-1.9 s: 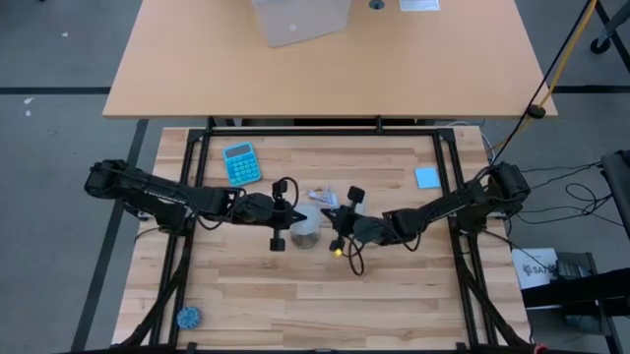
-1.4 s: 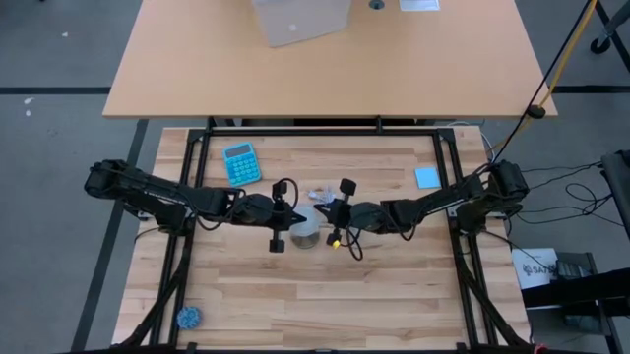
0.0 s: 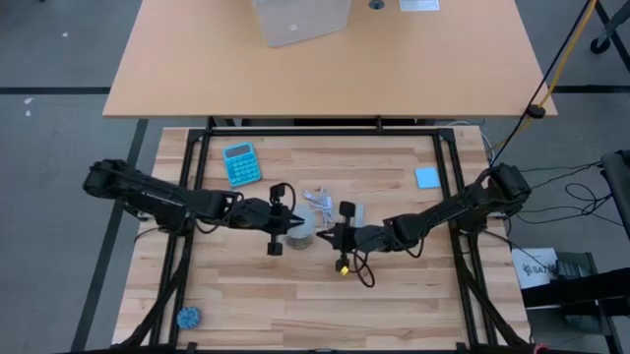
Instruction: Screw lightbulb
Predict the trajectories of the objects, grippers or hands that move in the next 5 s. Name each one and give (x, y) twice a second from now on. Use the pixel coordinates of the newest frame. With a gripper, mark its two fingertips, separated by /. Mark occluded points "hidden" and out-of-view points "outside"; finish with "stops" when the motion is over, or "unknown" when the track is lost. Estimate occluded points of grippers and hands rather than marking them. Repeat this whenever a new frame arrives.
robot's left gripper: (303, 219)/(303, 222) (294, 210)/(295, 219) (285, 224)/(285, 224) (285, 225)/(285, 225) (283, 222)/(283, 222) (277, 219)/(277, 219) (277, 226)/(277, 226) stops
robot's right gripper: (316, 234)/(316, 234) (318, 227)/(318, 227) (318, 208)/(318, 208) (315, 210)/(315, 210) (313, 216)/(313, 216) (315, 223)/(315, 223) (314, 205)/(314, 205) (312, 204)/(312, 204) (310, 199)/(310, 199) (301, 197)/(301, 197) (301, 200)/(301, 200)

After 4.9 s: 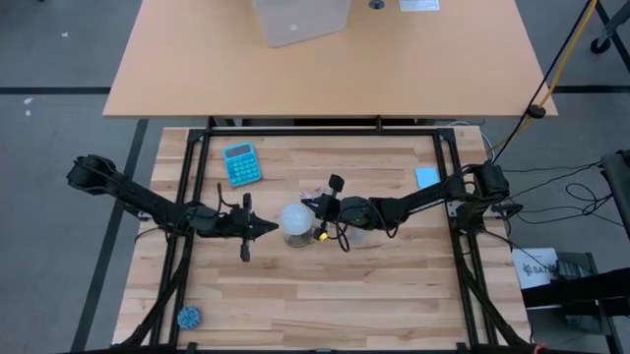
white light bulb: (295, 219) (295, 219) (296, 219) (284, 222) stops
round lamp base: (297, 233) (297, 233) (297, 233) (288, 236) stops
robot's left gripper: (278, 226)/(278, 226) (281, 226)/(281, 226) (281, 223)/(281, 223) (279, 212)/(279, 212) (277, 206)/(277, 206) (263, 210)/(263, 210) (268, 232)/(268, 232) (269, 224)/(269, 224) (267, 211)/(268, 211) (255, 216)/(255, 216) (262, 233)/(262, 233)
robot's right gripper: (301, 200)/(301, 200) (302, 200)/(302, 200) (303, 205)/(303, 205) (306, 210)/(306, 210) (308, 217)/(308, 217) (307, 214)/(307, 214) (299, 205)/(299, 205) (296, 211)/(296, 211) (299, 224)/(299, 224) (300, 218)/(300, 218) (296, 210)/(296, 210)

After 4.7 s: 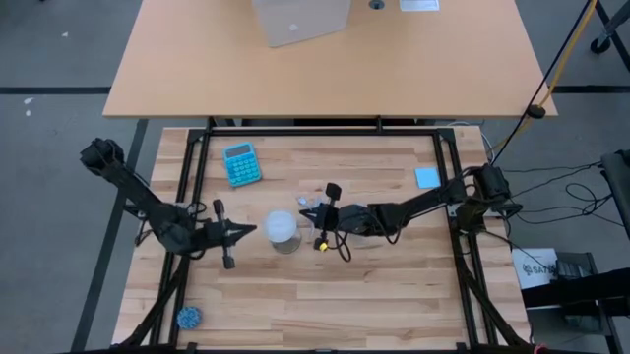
bundled white power cord: (313, 213) (313, 213) (313, 213) (313, 213) (313, 211) (313, 211) (313, 211) (313, 211) (311, 215) (314, 235) (316, 236)
robot's left gripper: (256, 227)/(256, 227) (265, 234)/(265, 234) (268, 226)/(268, 226) (268, 219)/(268, 219) (267, 209)/(267, 209) (258, 203)/(258, 203) (259, 234)/(259, 234) (266, 231)/(266, 231) (267, 220)/(267, 220) (265, 217)/(265, 217) (259, 216)/(259, 216)
robot's right gripper: (299, 212)/(299, 212) (295, 210)/(295, 210) (295, 209)/(295, 209) (295, 219)/(295, 219) (299, 232)/(299, 232) (299, 217)/(299, 217) (294, 205)/(294, 205) (292, 209)/(292, 209) (294, 217)/(294, 217) (295, 225)/(295, 225) (296, 209)/(296, 209)

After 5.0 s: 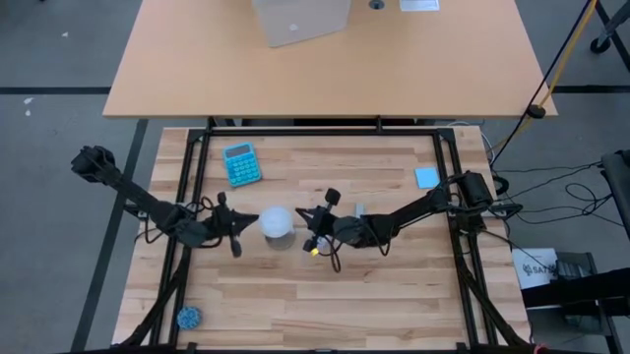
bundled white power cord: (316, 236) (316, 236) (316, 236) (316, 236) (316, 237) (317, 238) (317, 239) (317, 240) (317, 245) (315, 251) (314, 253)
robot's left gripper: (259, 216)/(259, 216) (252, 202)/(252, 202) (253, 222)/(253, 222) (258, 222)/(258, 222) (260, 213)/(260, 213) (260, 209)/(260, 209) (254, 219)/(254, 219) (261, 227)/(261, 227) (262, 218)/(262, 218) (260, 210)/(260, 210) (255, 221)/(255, 221)
robot's right gripper: (296, 209)/(296, 209) (293, 209)/(293, 209) (293, 207)/(293, 207) (289, 207)/(289, 207) (291, 212)/(291, 212) (291, 227)/(291, 227) (296, 215)/(296, 215) (292, 206)/(292, 206) (293, 215)/(293, 215) (292, 231)/(292, 231) (294, 213)/(294, 213)

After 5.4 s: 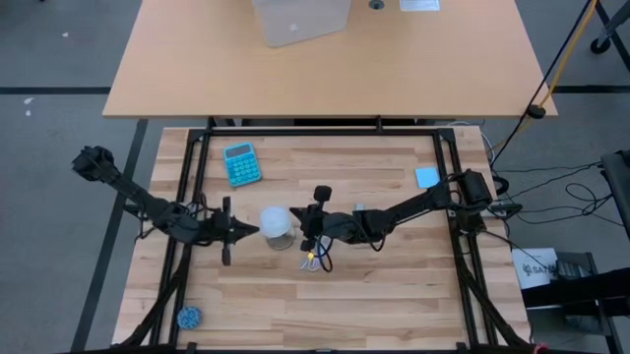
white light bulb: (275, 221) (277, 218) (276, 220) (275, 221) (274, 222) (276, 219) (280, 218) (280, 218) (284, 219) (291, 222) (298, 224)
round lamp base: (280, 235) (281, 233) (280, 234) (279, 235) (279, 236) (281, 234) (282, 233) (282, 233) (287, 234) (294, 236) (301, 238)
bundled white power cord: (314, 253) (314, 254) (306, 261) (297, 268) (288, 273) (279, 270) stops
robot's left gripper: (259, 230)/(259, 230) (262, 221)/(262, 221) (257, 205)/(257, 205) (257, 222)/(257, 222) (259, 224)/(259, 224) (261, 213)/(261, 213) (270, 211)/(270, 211) (275, 221)/(275, 221) (281, 223)/(281, 223) (293, 224)/(293, 224) (306, 222)/(306, 222)
robot's right gripper: (290, 208)/(290, 208) (290, 214)/(290, 214) (289, 231)/(289, 231) (292, 225)/(292, 225) (289, 217)/(289, 217) (290, 226)/(290, 226) (291, 236)/(291, 236) stops

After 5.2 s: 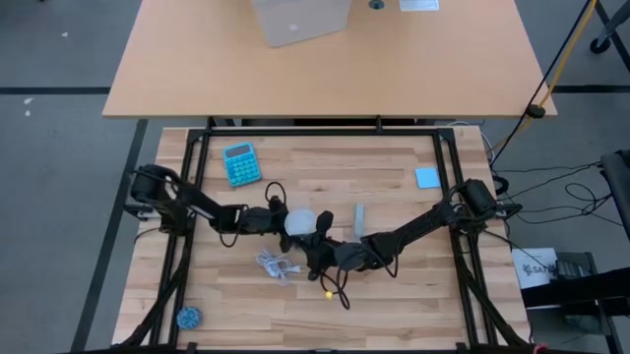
robot's left gripper: (305, 221)/(305, 222) (286, 208)/(288, 215) (288, 226)/(291, 239) (297, 228)/(300, 241) (301, 231)/(305, 243) (303, 228)/(306, 241) (304, 221)/(308, 234) stops
robot's right gripper: (291, 237)/(291, 237) (292, 237)/(292, 237) (292, 236)/(292, 236) (299, 229)/(299, 229) (345, 198)/(345, 198) (351, 224)/(351, 224) (325, 234)/(330, 225) (300, 231)/(310, 216) (295, 225)/(304, 213) (293, 220)/(298, 212) (291, 220)/(297, 211)

